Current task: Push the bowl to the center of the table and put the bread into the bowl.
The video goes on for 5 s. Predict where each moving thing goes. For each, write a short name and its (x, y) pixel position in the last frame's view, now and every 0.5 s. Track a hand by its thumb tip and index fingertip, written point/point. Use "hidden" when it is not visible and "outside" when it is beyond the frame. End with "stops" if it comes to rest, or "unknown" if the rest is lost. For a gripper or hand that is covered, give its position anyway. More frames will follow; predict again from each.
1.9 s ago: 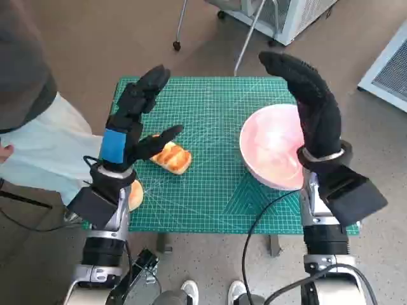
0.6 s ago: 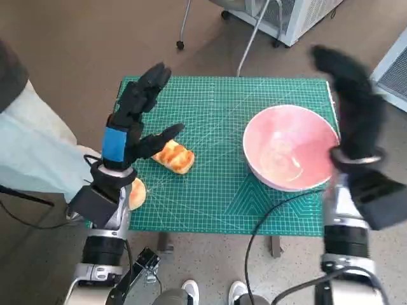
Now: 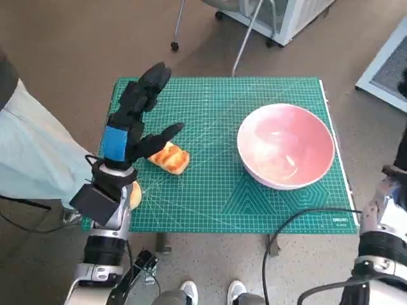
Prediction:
pink bowl: (287, 147) (287, 147) (286, 148) (274, 146) (251, 142) (241, 140) stops
left robot hand: (183, 125)/(169, 70) (187, 123)/(174, 69) (182, 122)/(168, 67) (175, 124)/(159, 70) (163, 129)/(145, 76) (154, 133)/(134, 80) (146, 134)/(133, 80) (140, 135)/(146, 84) (145, 142)/(169, 100) (145, 148)/(172, 113) (147, 152)/(172, 118)
right robot hand: outside (406, 108)/(396, 92) (389, 111)/(365, 100) (368, 106)/(336, 99) (345, 93)/(312, 87) (331, 83)/(298, 78) (337, 63)/(301, 55) (353, 51)/(301, 31) (347, 75)/(274, 42) (348, 87)/(270, 52) (353, 92)/(272, 56)

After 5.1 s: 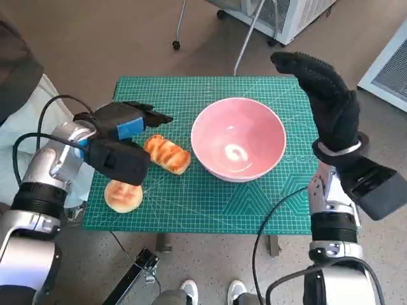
oblong striped bread: (169, 154) (169, 154) (169, 154) (168, 153) (159, 138) (137, 107) (163, 62) (230, 98) (240, 120) (237, 144) (241, 147)
left robot hand: (147, 153)/(172, 119) (153, 161)/(180, 132) (159, 163)/(189, 136) (161, 164)/(191, 139) (152, 150)/(178, 126) (130, 121)/(151, 92) (153, 79)/(181, 43) (218, 111)/(251, 83) (227, 128)/(259, 105) (223, 140)/(250, 119) (218, 127)/(258, 98)
right robot hand: (354, 92)/(272, 57) (353, 94)/(273, 58) (355, 98)/(277, 60) (361, 103)/(282, 63) (364, 104)/(285, 62) (364, 103)/(286, 62) (363, 102)/(284, 62) (364, 100)/(284, 61) (376, 103)/(291, 61) (382, 107)/(298, 62) (380, 104)/(297, 60)

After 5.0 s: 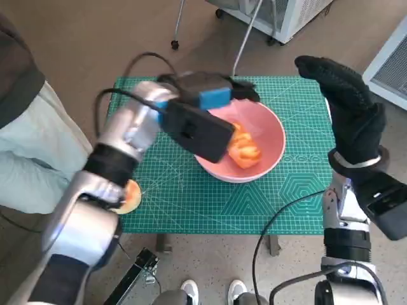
round bread bun: (125, 194) (125, 194) (125, 194) (125, 194) (125, 194) (125, 193) (126, 188) (126, 169) (143, 123) (175, 100) (197, 124)
left robot hand: (218, 127)/(258, 98) (174, 134)/(210, 104) (131, 163)/(166, 129) (99, 189)/(133, 152) (110, 200)/(143, 164) (116, 204)/(150, 173) (120, 204)/(152, 178) (121, 185)/(150, 161) (138, 141)/(167, 110) (169, 115)/(202, 81) (192, 122)/(227, 91)
right robot hand: (380, 104)/(297, 60) (376, 103)/(292, 62) (372, 97)/(287, 60) (368, 92)/(282, 58) (369, 91)/(281, 57) (376, 91)/(285, 56) (377, 94)/(286, 56) (379, 95)/(289, 58) (376, 95)/(287, 59) (377, 96)/(288, 59) (382, 96)/(291, 58)

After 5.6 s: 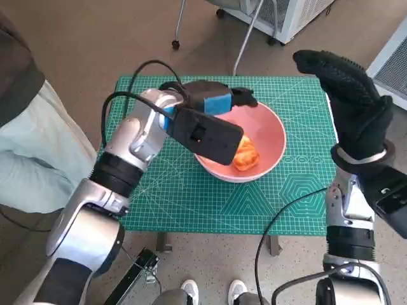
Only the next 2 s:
left robot hand: (219, 132)/(256, 104) (223, 124)/(255, 87) (214, 102)/(224, 46) (207, 105)/(195, 44) (200, 104)/(181, 37)
right robot hand: (388, 97)/(295, 56) (385, 95)/(293, 55) (388, 86)/(296, 44) (383, 71)/(296, 26) (375, 62)/(289, 20)

